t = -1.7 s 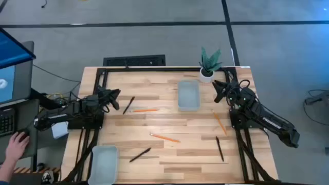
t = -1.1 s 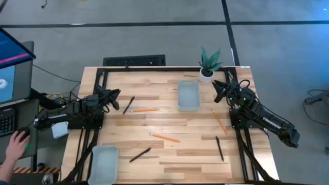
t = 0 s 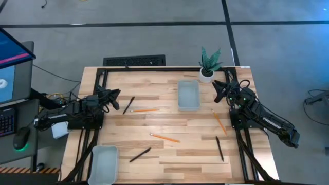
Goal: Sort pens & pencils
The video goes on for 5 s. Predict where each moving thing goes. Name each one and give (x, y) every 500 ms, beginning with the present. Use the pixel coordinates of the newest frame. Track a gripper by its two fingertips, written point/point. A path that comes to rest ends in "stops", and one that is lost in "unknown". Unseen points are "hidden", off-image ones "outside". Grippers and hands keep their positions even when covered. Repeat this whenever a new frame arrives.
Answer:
robot's left gripper: (120, 90)/(121, 91) (120, 90)/(121, 91) (120, 90)/(121, 91) (120, 90)/(121, 91) (120, 90)/(121, 91) (120, 90)/(121, 91) (120, 90)/(121, 91) (120, 89)/(121, 90) (120, 89)/(121, 90) (122, 88)/(123, 89) (125, 94)/(125, 95)
robot's right gripper: (212, 83)/(214, 81) (212, 83)/(214, 81) (212, 83)/(214, 81) (212, 83)/(214, 81) (212, 82)/(215, 80) (214, 79)/(216, 78) (214, 79)/(217, 77) (214, 79)/(218, 76) (213, 83)/(217, 79) (206, 93)/(210, 87) (197, 105)/(199, 98)

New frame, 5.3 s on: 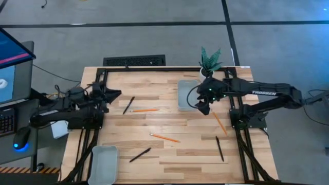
robot's left gripper: (122, 90)/(122, 92) (119, 88)/(119, 90) (118, 89)/(120, 95) (123, 98)/(123, 104) (123, 106)/(120, 111) (123, 105)/(121, 110) (121, 106)/(120, 112) (112, 114)/(112, 120) (111, 132)/(110, 139) (110, 141)/(109, 148) (110, 143)/(110, 150)
robot's right gripper: (195, 106)/(198, 99) (193, 106)/(195, 100) (190, 104)/(193, 97) (190, 103)/(193, 96) (190, 103)/(193, 96) (190, 103)/(193, 96) (188, 101)/(191, 94) (188, 101)/(191, 94) (189, 101)/(191, 94) (189, 102)/(191, 95) (188, 105)/(191, 97)

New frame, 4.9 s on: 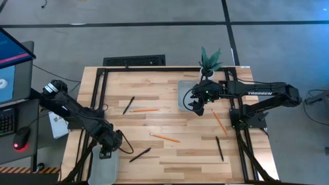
translucent plastic container: (103, 165) (103, 165) (105, 164) (107, 162) (113, 154) (124, 134) (133, 114) (144, 95) (154, 89) (156, 93) (160, 97)
robot's left gripper: (110, 143)/(109, 150) (111, 142)/(111, 149) (111, 143)/(111, 147) (112, 144)/(112, 144) (115, 142)/(115, 142) (123, 123)/(123, 123) (134, 96)/(134, 96) (147, 78)/(147, 78) (156, 75)/(156, 75) (159, 81)/(159, 81) (163, 83)/(163, 83)

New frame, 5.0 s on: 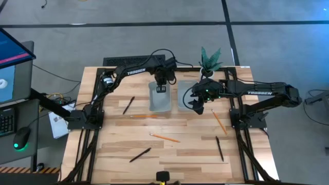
robot's left gripper: (163, 83)/(163, 83) (163, 82)/(163, 82) (163, 82)/(163, 82) (163, 82)/(163, 84) (161, 80)/(161, 82) (163, 72)/(164, 74) (165, 72)/(165, 74) (171, 80)/(171, 82) (148, 85)/(149, 87) (140, 92)/(140, 94) (139, 95)/(140, 97)
robot's right gripper: (188, 103)/(191, 96) (188, 103)/(191, 96) (188, 103)/(191, 96) (188, 103)/(191, 96) (188, 103)/(191, 96) (189, 103)/(191, 96) (194, 106)/(197, 100) (194, 108)/(197, 101) (205, 109)/(210, 104) (210, 110)/(217, 106) (214, 115)/(221, 111)

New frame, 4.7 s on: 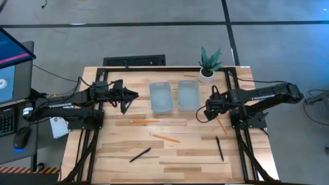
orange pencil: (220, 122) (220, 122) (220, 122) (220, 122) (220, 122) (219, 122) (219, 123) (219, 123) (217, 122) (212, 121) (205, 111)
robot's right gripper: (212, 113)/(219, 109) (212, 116)/(219, 112) (212, 114)/(219, 110) (213, 116)/(220, 113) (212, 120)/(219, 117) (213, 121)/(219, 118) (215, 120)/(218, 119) (215, 120)/(217, 119) (215, 120)/(216, 119) (209, 118)/(211, 117) (201, 106)/(202, 105)

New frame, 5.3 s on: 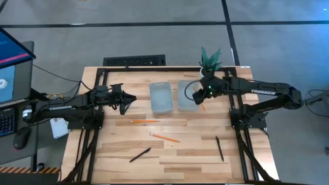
orange pencil: (199, 100) (192, 91) (190, 94) (189, 95) (190, 96) (190, 96) (190, 96) (190, 97) stops
robot's right gripper: (196, 94)/(197, 93) (188, 86)/(190, 86) (186, 92)/(188, 91) (186, 93)/(188, 92) (187, 94)/(188, 93) (186, 94)/(188, 93) (187, 95)/(189, 94) (187, 95)/(189, 94) (187, 95)/(189, 94) (187, 95)/(189, 93) (184, 93)/(188, 90)

